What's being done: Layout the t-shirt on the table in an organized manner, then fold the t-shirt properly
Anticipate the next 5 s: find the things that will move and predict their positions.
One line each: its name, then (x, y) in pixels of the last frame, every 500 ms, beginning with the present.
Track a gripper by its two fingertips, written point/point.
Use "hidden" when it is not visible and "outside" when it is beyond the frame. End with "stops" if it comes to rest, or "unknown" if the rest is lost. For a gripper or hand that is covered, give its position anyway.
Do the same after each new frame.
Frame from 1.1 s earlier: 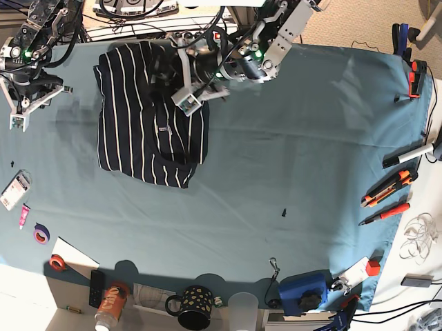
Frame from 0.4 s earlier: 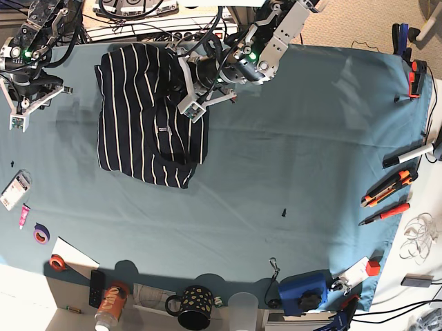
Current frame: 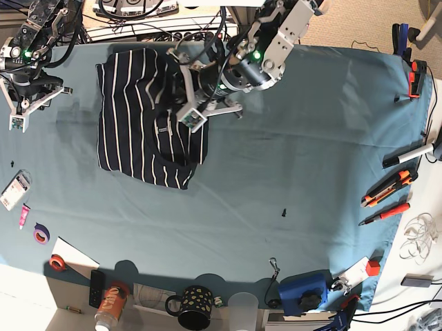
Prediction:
robot's left gripper: (176, 106)/(174, 104) (207, 104)/(206, 102) (194, 78)/(193, 76) (204, 82)/(193, 70) (213, 115)/(196, 100) (267, 142)/(246, 132) (353, 151)/(350, 151) (380, 141)/(379, 141) (368, 105)/(368, 105) (363, 53)/(363, 53) outside
robot's right gripper: (47, 98)/(35, 96) (46, 100)/(35, 98) (69, 115)/(58, 115) (107, 121)/(96, 126) (134, 104)/(133, 105) (125, 119)/(124, 120) (136, 142)/(135, 142) (112, 153)/(111, 153) (94, 111)/(94, 111) (109, 53)/(109, 53) outside

